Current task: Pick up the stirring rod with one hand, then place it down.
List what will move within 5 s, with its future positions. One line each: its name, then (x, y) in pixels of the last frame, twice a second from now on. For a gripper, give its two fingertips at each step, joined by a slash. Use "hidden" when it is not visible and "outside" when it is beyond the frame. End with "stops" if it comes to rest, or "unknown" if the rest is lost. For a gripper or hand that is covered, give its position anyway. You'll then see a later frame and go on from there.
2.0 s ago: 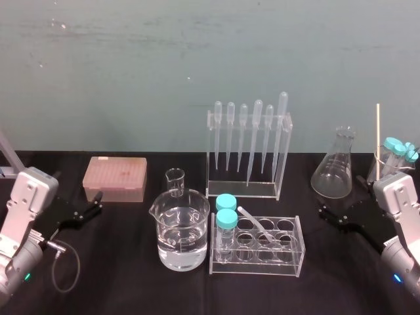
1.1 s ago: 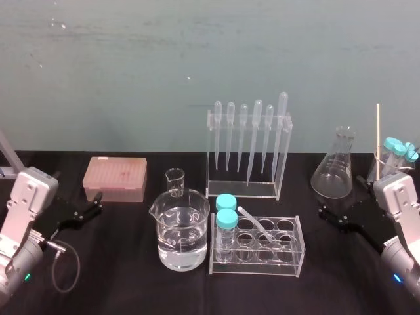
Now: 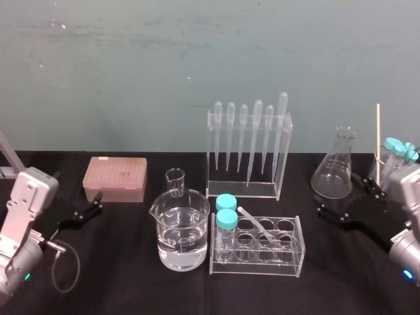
translucent white stirring rod: (259, 228) (259, 228) (259, 228) (259, 228) (259, 228) (259, 228) (259, 228) (257, 227) (255, 221) (259, 211) (263, 194)
robot's right gripper: (315, 195)/(349, 176) (285, 212)/(309, 184) (252, 238)/(269, 202) (231, 230)/(247, 194) (223, 230)/(238, 194) (224, 229)/(238, 194) (226, 222)/(235, 199) (231, 214)/(234, 207) (234, 211)/(235, 208) (240, 192)/(242, 188) (248, 166)/(249, 162)

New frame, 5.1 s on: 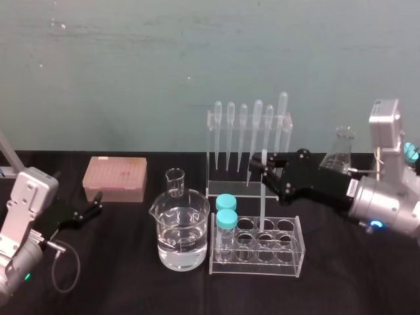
translucent white stirring rod: (263, 190) (282, 165) (290, 159) (290, 160) (289, 161) (289, 161) (288, 162) (287, 162) (285, 165) (281, 172) (276, 178)
robot's right gripper: (249, 161)/(251, 158) (271, 129)/(273, 126) (278, 124)/(280, 121) (278, 125)/(280, 122) (277, 126)/(279, 123) (277, 125)/(279, 122) (277, 127)/(279, 124) (276, 128)/(278, 125) (274, 128)/(276, 125) (271, 131)/(273, 128) (262, 147)/(264, 143)

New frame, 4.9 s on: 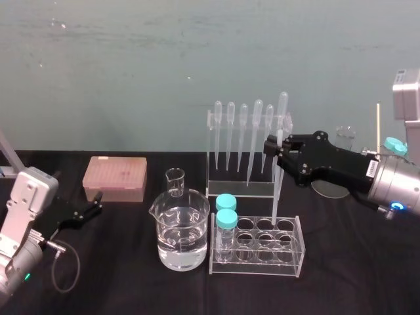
translucent white stirring rod: (277, 177) (273, 182) (270, 187) (269, 192) (266, 194) (264, 195) (264, 201) (264, 205) (253, 209) stops
robot's right gripper: (264, 145)/(266, 142) (259, 147)/(261, 144) (256, 155)/(258, 152) (255, 160)/(257, 158) (253, 162)/(255, 160) (250, 164)/(252, 162) (250, 171)/(252, 168) (250, 176)/(252, 174) (246, 178)/(252, 170) (241, 184)/(255, 163) (250, 185)/(270, 160)

